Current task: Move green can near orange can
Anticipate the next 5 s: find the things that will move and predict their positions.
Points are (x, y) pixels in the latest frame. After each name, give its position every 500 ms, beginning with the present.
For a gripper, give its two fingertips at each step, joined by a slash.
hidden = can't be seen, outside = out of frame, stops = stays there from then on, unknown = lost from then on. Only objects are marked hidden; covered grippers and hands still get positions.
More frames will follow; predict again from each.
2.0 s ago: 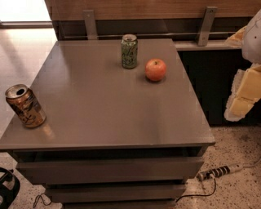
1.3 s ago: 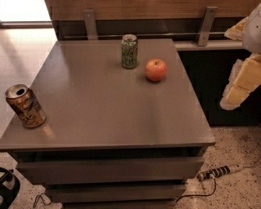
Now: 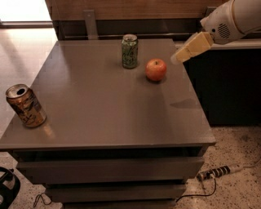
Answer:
robot gripper: (174, 61)/(201, 22) (157, 54)/(184, 26) (147, 50)/(173, 26) (142, 50)/(167, 28) (136, 50)/(161, 29) (129, 51)/(153, 31) (122, 53)/(147, 32) (118, 55)/(138, 37) (119, 51)/(126, 41) stops

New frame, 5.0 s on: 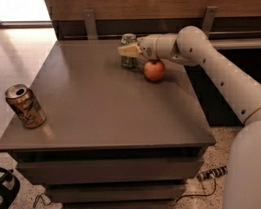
green soda can: (129, 51) (129, 51) (129, 51) (129, 50) (128, 50) (130, 42) (132, 35) (124, 39) (113, 47) (103, 57) (93, 67)
robot gripper: (119, 50)/(124, 42) (119, 50)/(124, 42) (119, 50)/(124, 42) (119, 50)/(124, 41) (119, 49)/(124, 41) (120, 41)/(125, 32) (121, 35)/(127, 25) (112, 39)/(119, 28) (100, 48)/(106, 36) (90, 59)/(96, 46) (79, 71)/(87, 56)

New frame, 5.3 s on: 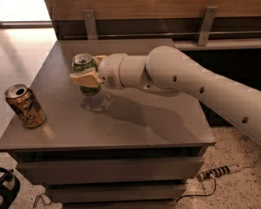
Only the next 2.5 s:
green soda can: (86, 74) (78, 85) (69, 95) (63, 102) stops
robot gripper: (72, 78)/(80, 63) (62, 88)/(71, 72) (53, 98)/(61, 81) (46, 105)/(55, 87) (45, 106)/(54, 88) (43, 106)/(53, 87)

